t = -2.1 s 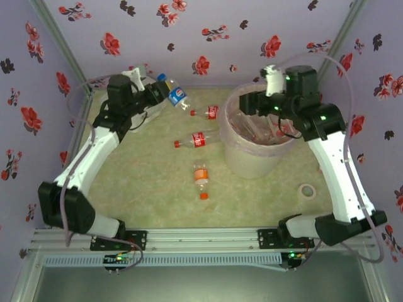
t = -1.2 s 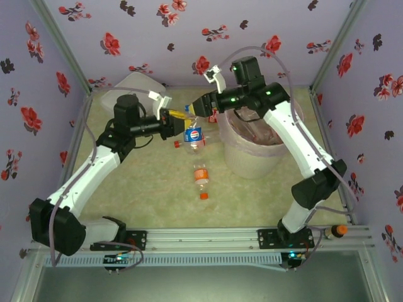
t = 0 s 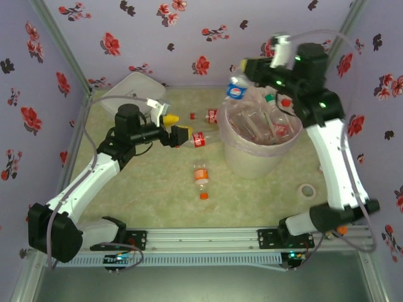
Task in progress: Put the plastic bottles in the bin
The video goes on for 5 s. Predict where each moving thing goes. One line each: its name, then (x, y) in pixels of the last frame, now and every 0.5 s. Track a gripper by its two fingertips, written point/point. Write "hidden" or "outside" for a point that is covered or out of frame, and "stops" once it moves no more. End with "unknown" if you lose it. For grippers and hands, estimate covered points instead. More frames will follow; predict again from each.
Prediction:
blue-label Pepsi bottle: (237, 89) (256, 85) (250, 94) (250, 95) (254, 95) (258, 96) (253, 101) (249, 105) (252, 101) (247, 99) (244, 99)
robot's left gripper: (179, 119)/(192, 129) (169, 131)/(187, 133) (169, 130)/(187, 132) (169, 132)/(187, 133) (169, 132)/(187, 133) (170, 130)/(188, 132) (170, 130)/(188, 132) (170, 130)/(188, 132) (171, 130)/(189, 132) (173, 128)/(190, 130) (177, 121)/(195, 125)
robot's right gripper: (243, 63)/(247, 62) (265, 64)/(270, 65) (262, 73)/(267, 75) (261, 77)/(266, 79) (268, 77)/(272, 80) (285, 78)/(290, 80) (258, 81)/(262, 82) (257, 89)/(275, 93) (291, 99)/(304, 100) (284, 113)/(293, 115) (286, 95)/(299, 98)

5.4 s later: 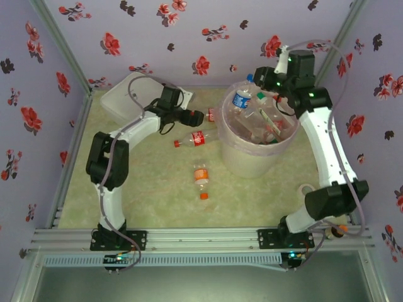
blue-label Pepsi bottle: (241, 99) (241, 102) (241, 105) (241, 106) (241, 106) (241, 107) (240, 107) stops
red-label Coca-Cola bottle: (213, 115) (213, 115) (213, 115) (213, 114) (213, 113) (207, 101) (200, 90) (194, 78) (223, 76) (251, 74) (246, 85)
green-capped clear bottle: (272, 116) (273, 117) (273, 117) (273, 117) (273, 117) (273, 117) (273, 117) (273, 117) (274, 117) (275, 117) (259, 122)
robot's left gripper: (184, 112)/(201, 118) (187, 114)/(204, 120) (188, 115)/(204, 120) (191, 106)/(207, 115) (196, 117)/(205, 124) (191, 116)/(195, 119) (169, 111)/(175, 112) (181, 118)/(187, 120) (185, 123)/(193, 128) (179, 121)/(199, 130) (196, 117)/(213, 122)
robot's right gripper: (257, 74)/(263, 75) (252, 78)/(254, 78) (252, 86)/(258, 88) (272, 84)/(287, 87) (279, 100)/(295, 103) (282, 105)/(294, 107) (239, 89)/(249, 91) (190, 70)/(207, 71) (208, 62)/(214, 63) (260, 39)/(271, 38) (250, 50)/(263, 46)

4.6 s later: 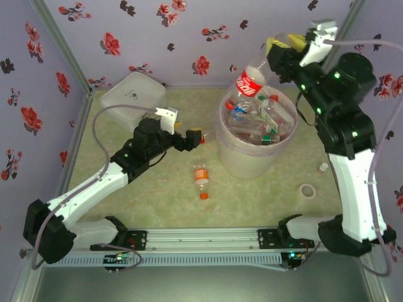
blue-label Pepsi bottle: (241, 108) (242, 111) (240, 110) (237, 109) (233, 107) (230, 105) stops
red-label Coca-Cola bottle: (257, 74) (243, 87) (238, 104) (240, 106) (243, 103) (246, 101) (247, 99) (247, 100) (247, 101) (243, 99) (243, 99)
green-capped clear bottle: (275, 117) (255, 123) (253, 128) (252, 127) (250, 126) stops
red-capped clear bottle: (258, 112) (261, 110) hidden hidden hidden (261, 107) (264, 107) stops
robot's left gripper: (181, 121)/(201, 129) (198, 117)/(215, 122) (201, 120)/(218, 124) (202, 117)/(219, 121) (201, 117)/(219, 121) (199, 118)/(217, 122) (193, 115)/(211, 120) (192, 117)/(210, 122) (186, 118)/(205, 123) (174, 129)/(193, 134) (177, 141)/(197, 147)
robot's right gripper: (273, 40)/(286, 38) (245, 56)/(256, 52) (236, 82)/(246, 79) (250, 84)/(261, 83) (255, 81)/(266, 84) (255, 81)/(272, 85) (272, 67)/(290, 69) (267, 70)/(276, 71) (269, 72)/(280, 75) (277, 76)/(299, 79) (281, 91)/(304, 94)

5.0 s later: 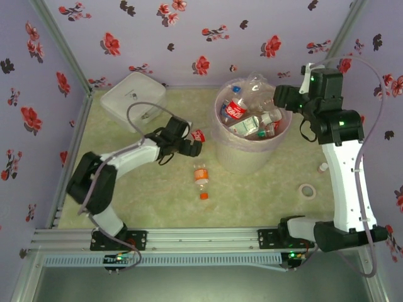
red-label Coca-Cola bottle: (243, 99) (243, 99) (243, 99) (243, 99) (243, 99) (243, 99) (243, 99) (243, 99) (243, 99) (238, 98) (229, 95)
red-label Coca-Cola bottle: (199, 136) (199, 131) (188, 125) (186, 122) (179, 109) (171, 93) (184, 97) (200, 80) (278, 51) (278, 66) (264, 80)
robot's left gripper: (177, 141)/(197, 146) (181, 140)/(194, 145) (173, 133)/(180, 135) (170, 129)/(186, 133) (169, 129)/(178, 131) (160, 112)/(169, 114) (174, 114)/(182, 117) (168, 109)/(188, 118) (193, 103)/(211, 108) (203, 107)/(222, 111) (206, 105)/(223, 109)
robot's right gripper: (281, 91)/(304, 94) (288, 94)/(312, 97) (271, 87)/(288, 89) (267, 84)/(285, 87) (264, 83)/(281, 85) (215, 66)/(236, 66) (189, 75)/(207, 74) (201, 60)/(212, 58) (311, 24)/(329, 25) (286, 47)/(299, 48) (270, 58)/(282, 59)

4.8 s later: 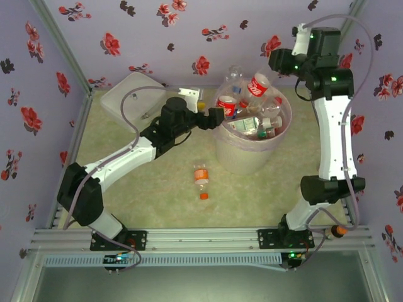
blue-label Pepsi bottle: (231, 107) (230, 107) (230, 107) (234, 109) (242, 112) (238, 111) (230, 108) stops
red-label Coca-Cola bottle: (229, 95) (228, 95) (228, 95) (231, 96) (237, 98) (235, 98) (229, 97) (225, 98) stops
red-label Coca-Cola bottle: (264, 78) (263, 83) (261, 88) (264, 93) (272, 95) (268, 92) (258, 87) (256, 83) stops
orange-label bottle: (201, 178) (201, 178) (201, 178) (201, 178) (201, 178) (201, 178) (201, 178) (201, 178) (199, 176) (194, 171) (189, 166)
white bin with liner: (250, 126) (250, 126) (250, 126) (252, 129) (255, 135) (253, 133) (249, 128) stops
red-capped clear bottle: (266, 107) (266, 107) (267, 108) (269, 111) (272, 116) (270, 114) (263, 108) (260, 105) stops
robot's left gripper: (205, 105)/(223, 109) (207, 104)/(224, 108) (207, 103)/(225, 108) (208, 103)/(225, 108) (208, 103)/(225, 108) (207, 103)/(225, 107) (200, 101)/(219, 105) (183, 100)/(206, 106) (180, 159)/(201, 160) (191, 172)/(207, 172) (189, 169)/(199, 169)
robot's right gripper: (274, 56)/(286, 57) (266, 68)/(277, 70) (268, 75)/(279, 78) (273, 81)/(283, 86) (288, 84)/(300, 88) (279, 82)/(291, 85) (266, 76)/(277, 79) (268, 78)/(294, 82) (277, 83)/(304, 89) stops

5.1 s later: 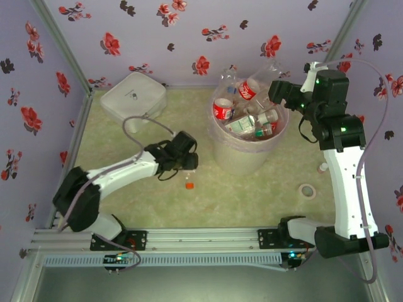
blue-label Pepsi bottle: (228, 107) (228, 107) hidden hidden (228, 108) (217, 108) (210, 109) (213, 111) (212, 112) (210, 111) hidden
red-label Coca-Cola bottle: (225, 98) (225, 98) (225, 98) (225, 98) (222, 98) (211, 94) (206, 94) (210, 99) (206, 100) stops
red-label Coca-Cola bottle: (257, 83) (257, 83) (258, 83) (258, 83) (255, 84) (245, 89) (236, 96) (232, 106) (233, 108) stops
orange-label bottle: (188, 165) (201, 99) (248, 109) (241, 115) (241, 115) (227, 115) (215, 115) (210, 116) (206, 117) (201, 118) (196, 126)
white bin with liner: (247, 126) (247, 126) (247, 126) (247, 126) (246, 126) (234, 128) (223, 129) (219, 131) (216, 132) (214, 132) (212, 133)
green-capped clear bottle: (247, 123) (247, 123) (247, 123) (247, 123) (248, 123) (233, 125) (219, 128) (212, 129) (208, 129) (205, 130) (210, 129)
red-capped clear bottle: (261, 104) (261, 104) (265, 101) (264, 102) (263, 101) (252, 105) (244, 111) (244, 118) (240, 120) (238, 121) (237, 121)
robot's left gripper: (184, 161)/(194, 161) (194, 93)/(205, 95) (239, 101)/(256, 105) (221, 82)/(246, 90) (205, 97)/(226, 100) (189, 99)/(208, 97) (186, 98)/(204, 96) (181, 102)/(200, 100) (179, 103)/(198, 101) (177, 102)/(196, 100) (174, 102)/(193, 100)
robot's right gripper: (276, 85)/(301, 90) (277, 84)/(303, 89) (282, 79)/(308, 84) (281, 61)/(305, 67) (267, 65)/(282, 70) (256, 73)/(267, 76) (250, 85)/(261, 87) (252, 84)/(266, 81) (236, 90)/(248, 84) (224, 88)/(236, 83) (223, 90)/(244, 83)

